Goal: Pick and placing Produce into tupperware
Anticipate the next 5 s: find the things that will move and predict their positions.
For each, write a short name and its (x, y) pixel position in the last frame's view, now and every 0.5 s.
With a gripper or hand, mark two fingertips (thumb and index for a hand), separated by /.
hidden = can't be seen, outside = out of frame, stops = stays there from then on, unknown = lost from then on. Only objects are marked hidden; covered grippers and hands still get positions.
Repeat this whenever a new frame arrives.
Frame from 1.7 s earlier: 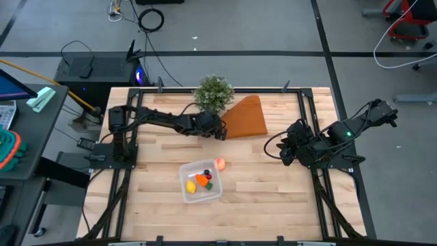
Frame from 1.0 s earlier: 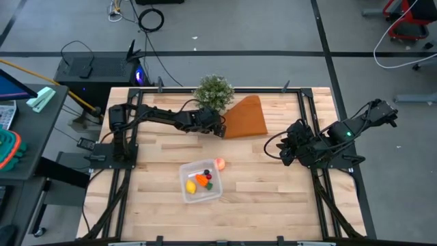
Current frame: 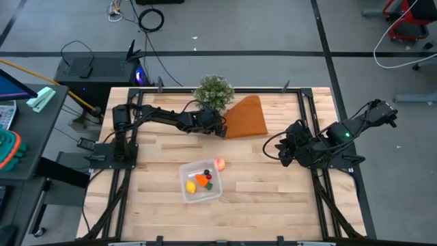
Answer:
pink toy strawberry: hidden hidden hidden hidden hidden (211, 142) (206, 158) hidden hidden hidden (190, 176)
robot's left gripper: (213, 126)/(222, 128) (214, 126)/(221, 128) (215, 127)/(220, 128) (217, 132)/(221, 133) (221, 129)/(225, 131) (210, 138)/(213, 141) (199, 163)/(201, 167) (192, 173)/(194, 178) (190, 173)/(192, 178) (191, 172)/(194, 180) (208, 164)/(211, 174)

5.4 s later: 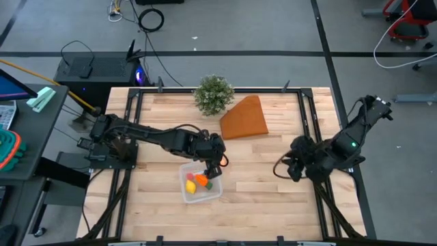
robot's left gripper: (217, 151)/(220, 160) (214, 146)/(218, 155) (211, 140)/(214, 148) (203, 122)/(207, 130) (193, 116)/(197, 122) (189, 117)/(193, 123) stops
robot's right gripper: (282, 161)/(284, 157) (272, 177)/(273, 173) (254, 171)/(255, 163) (236, 166)/(237, 157) (227, 166)/(227, 156) (225, 169)/(225, 156) (224, 169)/(221, 155) (222, 170)/(219, 156) (220, 173)/(217, 159) (220, 171)/(217, 160) (222, 167)/(220, 158)

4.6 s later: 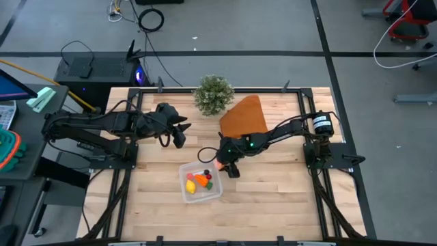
toy peach: (219, 163) (223, 157) (225, 158) (220, 164) (211, 171) (201, 178) (198, 181) (199, 183) (199, 185) stops
robot's left gripper: (187, 119)/(191, 124) (186, 119)/(190, 124) (186, 118)/(189, 123) (180, 105)/(184, 109) (170, 88)/(175, 91) (159, 82)/(164, 85) (152, 83)/(156, 86) stops
robot's right gripper: (219, 170)/(217, 161) (223, 165)/(221, 156) (226, 163)/(224, 153) (215, 172)/(212, 162) (207, 189)/(202, 179) (193, 189)/(189, 179) (197, 187)/(195, 177) (199, 189)/(197, 179) (201, 189)/(196, 180) (204, 191)/(199, 182) (205, 191)/(198, 181)

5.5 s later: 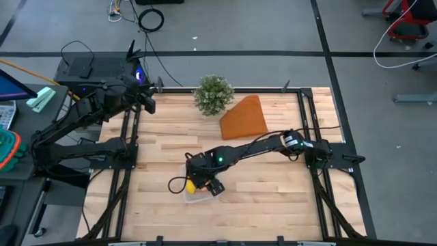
robot's left gripper: (151, 85)/(156, 88) (151, 85)/(156, 88) (155, 81)/(158, 84) (149, 83)/(150, 85) (160, 94)/(160, 95) (144, 100)/(144, 101) (106, 105)/(106, 106) (115, 113)/(116, 114) (129, 122)/(129, 122) (155, 132)/(155, 132) (170, 143)/(170, 143)
robot's right gripper: (206, 186)/(199, 175) (208, 174)/(205, 162) (231, 150)/(231, 150) (248, 148)/(248, 148) (247, 146)/(247, 146) (247, 144)/(247, 144) (246, 140)/(246, 140) (245, 139)/(245, 139) stops

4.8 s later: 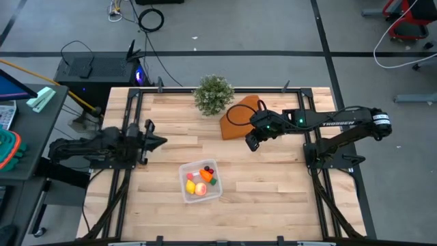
robot's right gripper: (245, 137)/(245, 137) (246, 138)/(246, 138) (270, 124)/(270, 124) (290, 118)/(290, 118) (290, 123)/(290, 123) (291, 119)/(291, 119) (286, 125)/(286, 125) (274, 139)/(274, 139) (271, 143)/(271, 143) stops

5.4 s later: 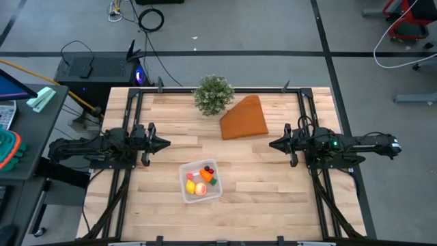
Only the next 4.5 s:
human hand: outside outside outside (1, 232)/(12, 223) (1, 232)/(12, 224) (1, 230)/(14, 225) (2, 229)/(15, 227) (0, 233)/(8, 230) (0, 238)/(6, 234) (0, 240)/(4, 237)

